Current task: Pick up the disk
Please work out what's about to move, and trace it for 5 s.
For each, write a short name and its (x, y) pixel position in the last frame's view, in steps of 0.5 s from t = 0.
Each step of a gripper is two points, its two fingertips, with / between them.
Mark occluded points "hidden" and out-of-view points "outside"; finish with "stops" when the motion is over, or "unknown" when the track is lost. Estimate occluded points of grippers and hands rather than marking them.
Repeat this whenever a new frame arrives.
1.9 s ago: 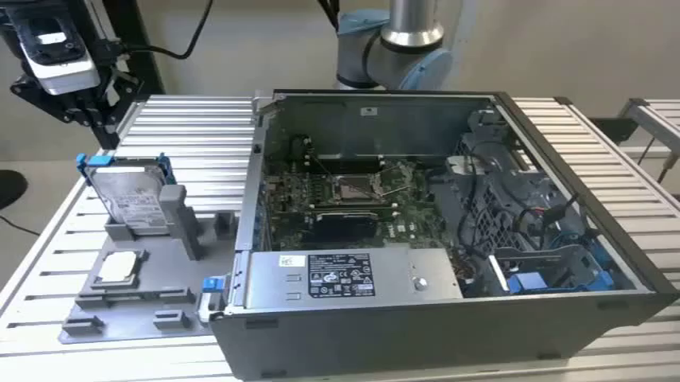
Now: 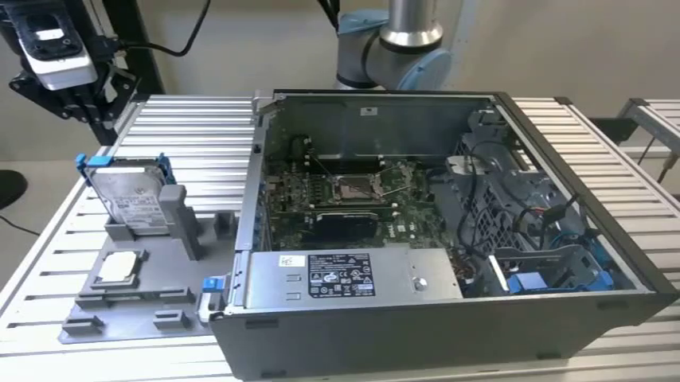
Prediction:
gripper: (112, 143)/(112, 143) (104, 142)/(104, 142) (98, 143)/(98, 143) (95, 144)/(95, 144) stops

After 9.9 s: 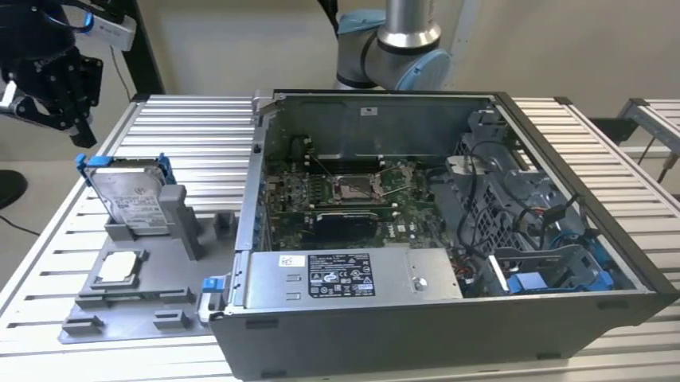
gripper: (88, 146)/(88, 146) (88, 147)/(88, 147) (89, 147)/(89, 147) (89, 147)/(89, 147) (99, 119)/(69, 163) (100, 121)/(71, 164) (104, 124)/(76, 167) (105, 127)/(82, 171) (108, 131)/(87, 175) (111, 137)/(90, 180) (114, 141)/(93, 185)

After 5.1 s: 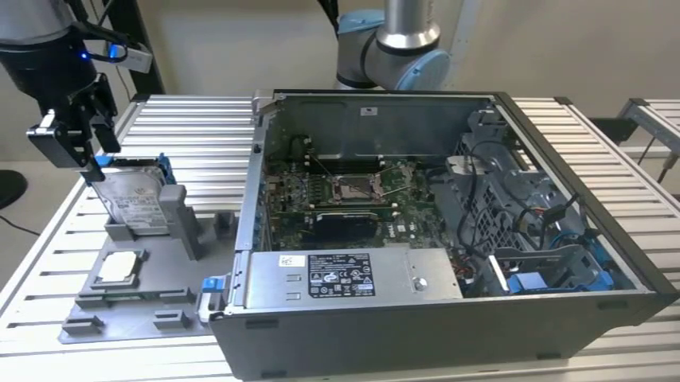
gripper: (115, 141)/(94, 184) (117, 140)/(98, 183) (119, 145)/(99, 188) (121, 150)/(102, 193) (123, 155)/(105, 198) (125, 159)/(108, 202) (128, 164)/(111, 207) (130, 168)/(113, 211) stops

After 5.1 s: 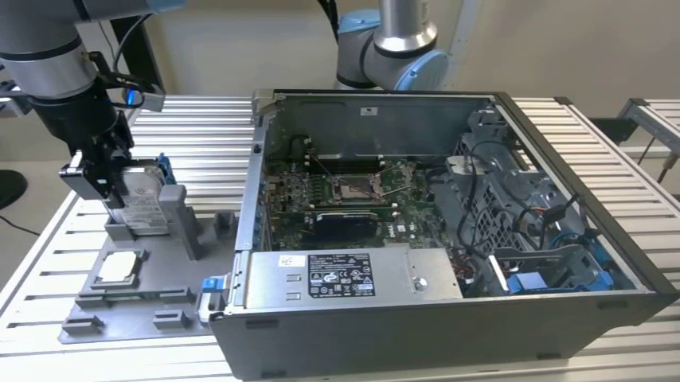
gripper: (131, 170)/(114, 212) (126, 196)/(126, 196) (126, 196)/(126, 196) (126, 196)/(126, 196) (127, 196)/(127, 196) (127, 194)/(127, 194) (127, 195)/(127, 195) (127, 195)/(127, 195) (127, 195)/(127, 195) (126, 193)/(126, 193) (124, 189)/(124, 189)

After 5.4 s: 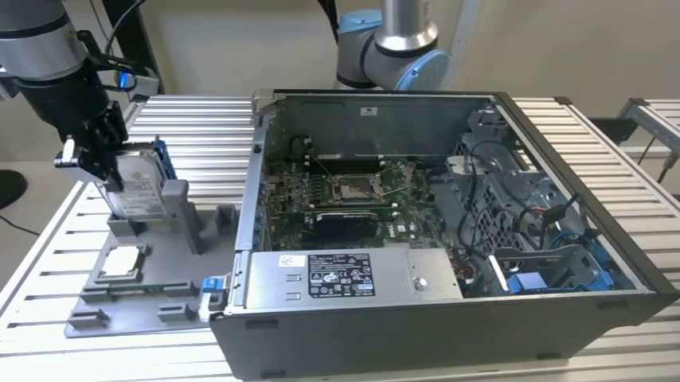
hard disk in blue caddy: (134, 181) (129, 171) (125, 160) (120, 148) (115, 134) (108, 119) (102, 104) (94, 86) (87, 69) (83, 59) (80, 53)
gripper: (121, 183)/(121, 183) (115, 173)/(115, 173) (109, 160)/(109, 160) (102, 147)/(102, 147) (95, 133)/(95, 133) (87, 117)/(87, 117) (78, 101)/(78, 101) (69, 83)/(69, 83) (59, 63)/(59, 63) (50, 48)/(50, 48) (53, 47)/(53, 47)

